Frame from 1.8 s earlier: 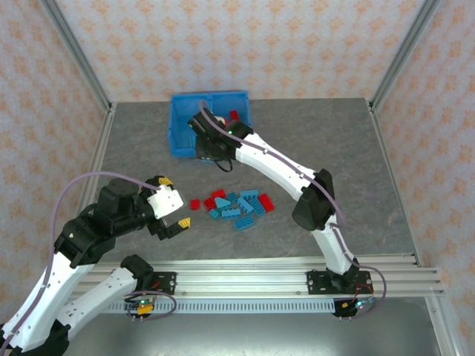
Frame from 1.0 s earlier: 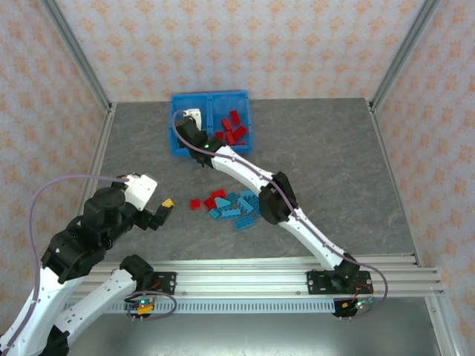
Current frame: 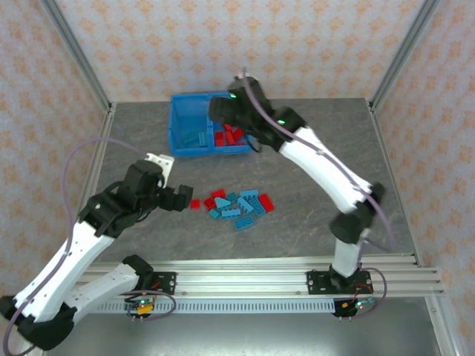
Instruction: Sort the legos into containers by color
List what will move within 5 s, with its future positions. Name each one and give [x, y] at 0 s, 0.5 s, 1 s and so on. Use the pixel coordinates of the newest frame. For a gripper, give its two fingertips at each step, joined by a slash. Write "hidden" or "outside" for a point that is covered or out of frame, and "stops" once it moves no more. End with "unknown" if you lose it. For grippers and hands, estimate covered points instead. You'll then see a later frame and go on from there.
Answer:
long blue lego brick: [249, 194] [249, 194] [249, 194] hidden [254, 202] hidden hidden hidden [203, 123] stops
robot's left gripper: [158, 180]/[188, 188] [202, 183]/[221, 193] [237, 183]/[251, 196] [241, 193]/[252, 202] [245, 193]/[250, 197] [243, 174]/[248, 178] [191, 123]/[198, 124] [188, 129]/[197, 128] [186, 113]/[196, 112] [183, 173]/[200, 182] [181, 194]/[197, 216]
robot's right gripper: [214, 107]/[241, 110] [258, 167]/[286, 171] [264, 164]/[292, 168] [271, 164]/[299, 170] [271, 163]/[299, 170] [263, 162]/[291, 169] [257, 162]/[284, 170] [250, 159]/[277, 169] [240, 158]/[267, 168] [253, 195]/[276, 196] [258, 196]/[276, 199]

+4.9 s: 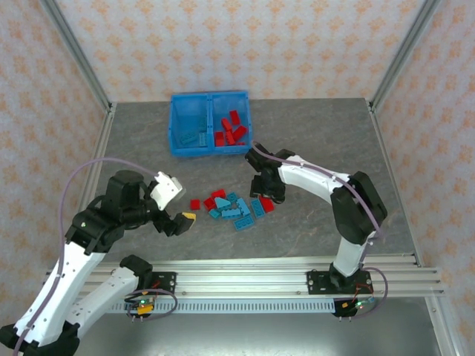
long red lego brick: [266, 202] [267, 204] [268, 205] [266, 189] hidden hidden [220, 132] stops
robot's left gripper: [178, 192]/[194, 215] [183, 195]/[200, 217] [184, 199]/[199, 222] [186, 197]/[200, 222] [191, 194]/[200, 223] [181, 190]/[194, 219] [181, 188]/[195, 215] [180, 186]/[200, 206] [188, 200]/[207, 207] [202, 196]/[218, 204] [204, 201]/[215, 208]
robot's right gripper: [257, 195]/[273, 198] [261, 201]/[282, 210] [265, 202]/[278, 210] [264, 186]/[272, 190] [219, 119]/[229, 123] [224, 130]/[233, 133] [215, 107]/[228, 113] [217, 107]/[238, 116] [244, 165]/[267, 171] [242, 163]/[265, 171] [248, 167]/[271, 176]

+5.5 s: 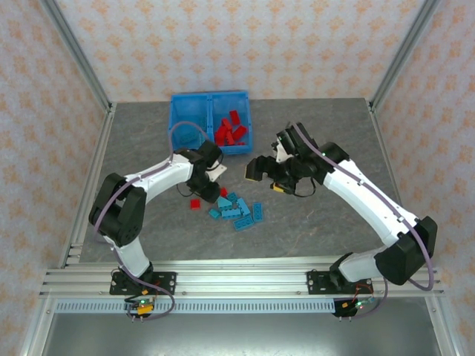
wide blue lego brick: [258, 211] [258, 211] [258, 211] [258, 211] [258, 211] [257, 212] [253, 206] [233, 177] [213, 147] hidden hidden
robot's left gripper: [206, 195]/[213, 199] [191, 134]/[199, 136] [217, 107]/[224, 108] [212, 106]/[225, 108] [209, 130]/[225, 140] [169, 201]/[187, 229] [176, 207]/[191, 235] [175, 207]/[190, 235] [157, 189]/[179, 217] [145, 184]/[169, 210] [145, 186]/[169, 212]
robot's right gripper: [248, 178]/[270, 187] [251, 173]/[273, 183] [249, 163]/[271, 174] [258, 164]/[279, 178] [257, 199]/[279, 207] [254, 208]/[271, 212] [251, 207]/[262, 210] [257, 209]/[264, 211] [215, 140]/[223, 141] [192, 136]/[200, 135] [185, 133]/[195, 133]

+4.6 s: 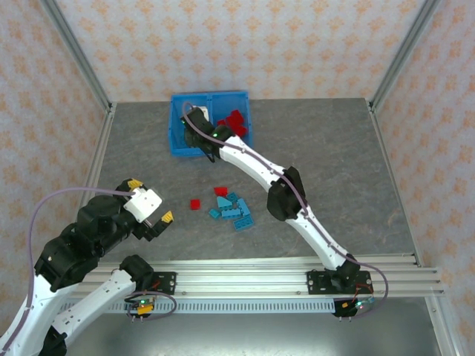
small square red lego brick: [194, 204] [194, 204] [194, 204] [194, 204] [194, 204] [196, 205] [204, 177] hidden hidden [230, 120] [229, 122]
robot's left gripper: [144, 185]/[169, 210] [147, 187]/[171, 213] [162, 185]/[187, 204] [184, 192]/[211, 201] [184, 199]/[205, 200] [192, 207]/[202, 206] [203, 180]/[210, 179] [227, 123]/[234, 121] [228, 109]/[237, 106] [207, 92]/[230, 86] [164, 137]/[194, 146]
robot's right gripper: [190, 135]/[198, 134] [183, 132]/[195, 133] [182, 108]/[199, 111] [265, 149]/[289, 157] [286, 159]/[308, 173] [234, 177]/[256, 185] [225, 170]/[248, 177] [235, 148]/[259, 156] [252, 152]/[276, 161] [250, 152]/[273, 161] [221, 180]/[245, 181]

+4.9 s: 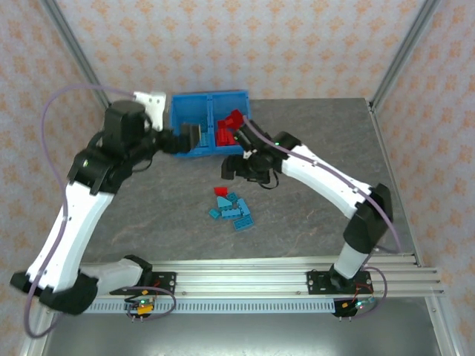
red lego brick: [220, 191] [217, 191] [214, 190] [211, 186] hidden hidden hidden [220, 116] stops
small square blue lego brick: [232, 197] [227, 196] [222, 195] [221, 195] [221, 194] [221, 194] [221, 194] [221, 194] [221, 194] [221, 194] hidden
robot's left gripper: [165, 122]/[196, 127] [159, 197]/[178, 228] [169, 223]/[170, 259] [172, 222]/[173, 258] [174, 208]/[179, 244] [174, 188]/[185, 223] [172, 185]/[187, 216] [177, 180]/[194, 207] [166, 174]/[194, 184] [203, 186]/[227, 197] [215, 194]/[227, 201]
robot's right gripper: [228, 176]/[251, 178] [209, 192]/[233, 192] [208, 190]/[223, 191] [205, 185]/[217, 185] [205, 163]/[217, 163] [213, 104]/[224, 106] [214, 104]/[224, 107] [212, 91]/[229, 97] [221, 111]/[243, 117] [233, 181]/[255, 185] [250, 182]/[274, 185]

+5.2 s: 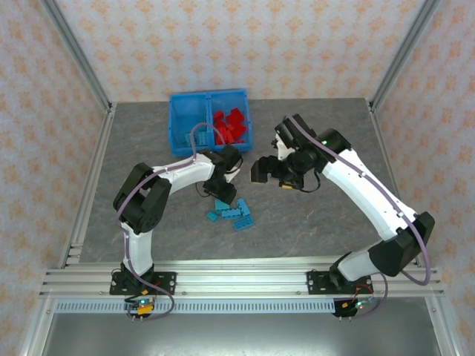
narrow blue lego brick: [243, 206] [243, 206] [243, 206] [243, 206] [243, 206] [243, 206] [243, 207] [241, 203] [231, 177] [223, 157] hidden
robot's left gripper: [217, 195]/[227, 200] [218, 195]/[226, 199] [197, 149]/[206, 150] [186, 127]/[195, 125] [182, 119]/[196, 114] [176, 142]/[196, 143] [160, 187]/[185, 203] [176, 205]/[190, 233] [179, 204]/[188, 236] [179, 204]/[186, 237] [152, 192]/[170, 220]
robot's right gripper: [255, 181]/[279, 185] [259, 184]/[283, 189] [258, 181]/[281, 186] [257, 176]/[281, 182] [253, 171]/[276, 178] [240, 183]/[263, 187] [236, 202]/[252, 203] [239, 207]/[247, 207] [247, 196]/[252, 196] [210, 144]/[216, 145] [192, 141]/[197, 141]

